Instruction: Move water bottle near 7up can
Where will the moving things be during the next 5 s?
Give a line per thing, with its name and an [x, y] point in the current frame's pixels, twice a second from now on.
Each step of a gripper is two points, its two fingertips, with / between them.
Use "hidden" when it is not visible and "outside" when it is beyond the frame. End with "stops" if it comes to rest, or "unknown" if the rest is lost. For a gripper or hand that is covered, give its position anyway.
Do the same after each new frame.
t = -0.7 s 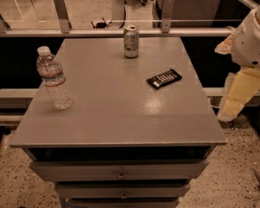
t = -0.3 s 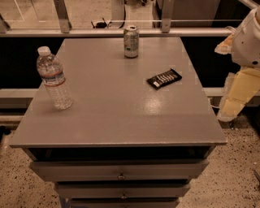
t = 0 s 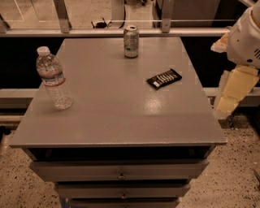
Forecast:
clear plastic water bottle: [54, 79] [54, 79] [54, 79] [54, 79] [54, 79] [54, 79] [54, 79] [54, 79] [54, 78] [59, 74] [71, 63]
robot gripper with yellow fingers: [219, 116]/[212, 48] [171, 99]/[173, 40] [138, 89]/[146, 37] [121, 85]/[132, 37] [118, 87]/[130, 39] [93, 94]/[107, 47] [68, 100]/[85, 55] [57, 96]/[74, 57] [45, 91]/[63, 59] [43, 84]/[60, 58] [58, 73]/[72, 48]

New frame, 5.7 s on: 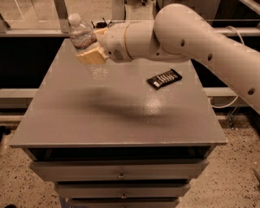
clear plastic water bottle: [88, 48] [99, 43] [116, 38] [133, 34] [142, 36] [149, 38] [150, 37] [152, 35] stops
robot gripper with yellow fingers: [79, 57]/[87, 36] [89, 52]/[98, 31] [106, 45]/[116, 26] [124, 40]/[134, 23] [133, 40]/[143, 26] [140, 40]/[149, 28] [141, 40]/[151, 28] [135, 49]/[155, 25] [132, 52]/[157, 24] [136, 52]/[164, 25] [141, 52]/[170, 24]

